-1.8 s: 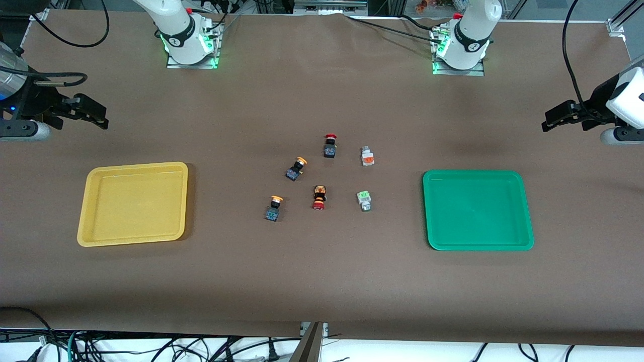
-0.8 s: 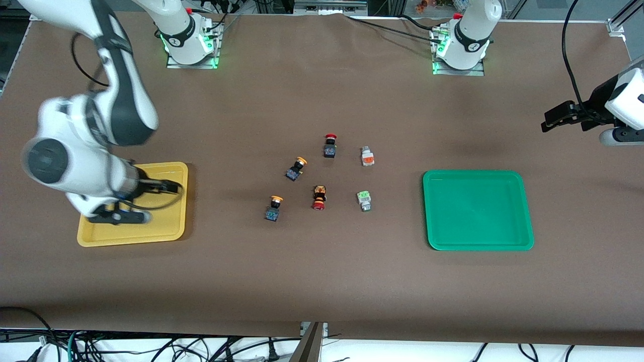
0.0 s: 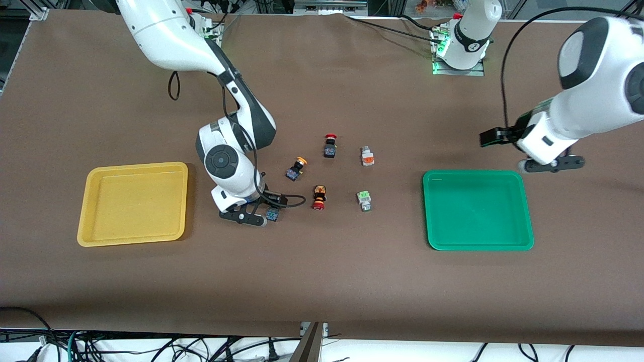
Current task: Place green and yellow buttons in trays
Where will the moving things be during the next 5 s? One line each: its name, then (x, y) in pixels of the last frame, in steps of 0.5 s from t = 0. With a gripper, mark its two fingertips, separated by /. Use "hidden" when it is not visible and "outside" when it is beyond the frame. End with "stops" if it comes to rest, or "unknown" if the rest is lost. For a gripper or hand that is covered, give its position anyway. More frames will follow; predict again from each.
yellow-capped button with blue base: (274, 208) (274, 208) (263, 212) (164, 207) (102, 196) hidden hidden (115, 196) (115, 196) (115, 196) hidden
yellow-capped button with dark base: (296, 168) (296, 168) (296, 168) (296, 168) (296, 168) (296, 168) hidden hidden hidden (231, 178) (179, 185)
white and orange button: (367, 156) (367, 156) (367, 156) (367, 156) hidden hidden hidden hidden hidden (469, 208) hidden
robot's left gripper: (481, 143)/(514, 141) (418, 154)/(446, 148) (375, 141)/(402, 135) (355, 141)/(380, 134) (357, 156)/(381, 149) (354, 161)/(376, 154) (360, 162)/(370, 159) (369, 165)/(379, 161) (433, 195)/(445, 195) (464, 213)/(475, 215) (454, 220)/(477, 225)
robot's right gripper: (252, 201)/(279, 207) (258, 210)/(282, 215) (263, 215)/(274, 217) (154, 210)/(166, 210) (99, 198)/(111, 197) (135, 204)/(163, 203) (231, 188)/(258, 196) (280, 173)/(303, 185) (288, 173)/(298, 177) (201, 188)/(213, 190) (143, 192)/(155, 191)

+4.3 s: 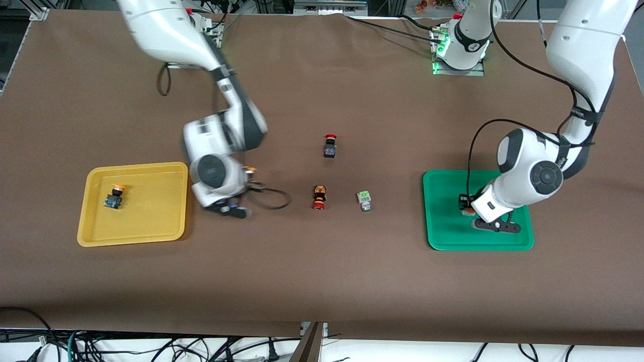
yellow-capped button with dark base: (247, 176) (195, 183) (150, 189) stops
robot's left gripper: (460, 207)/(472, 209) (459, 219)/(477, 223) (428, 215)/(455, 220) (375, 203)/(401, 204) (358, 202)/(383, 198) (353, 198)/(372, 195) (360, 201)/(371, 199) (379, 213)/(390, 212) (416, 203)/(428, 203) (451, 193)/(464, 195) (446, 197)/(458, 198)
robot's right gripper: (240, 184)/(251, 187) (152, 191)/(164, 191) (138, 196)/(161, 195) (100, 176)/(133, 173) (74, 152)/(111, 150) (65, 126)/(104, 126) (55, 114)/(94, 115) stops

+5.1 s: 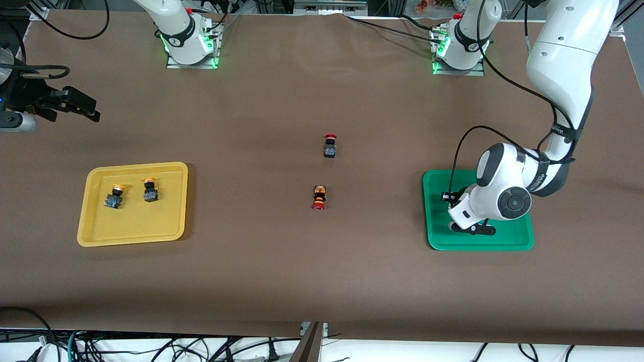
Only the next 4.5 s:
robot's left gripper: (446, 198)/(458, 199) (443, 200)/(469, 203) (455, 206)/(485, 208) (508, 163)/(547, 165) (523, 140)/(565, 141) (531, 132)/(571, 132) (530, 128)/(571, 128) (538, 127)/(579, 126) (542, 121)/(583, 119) (544, 119)/(585, 118)

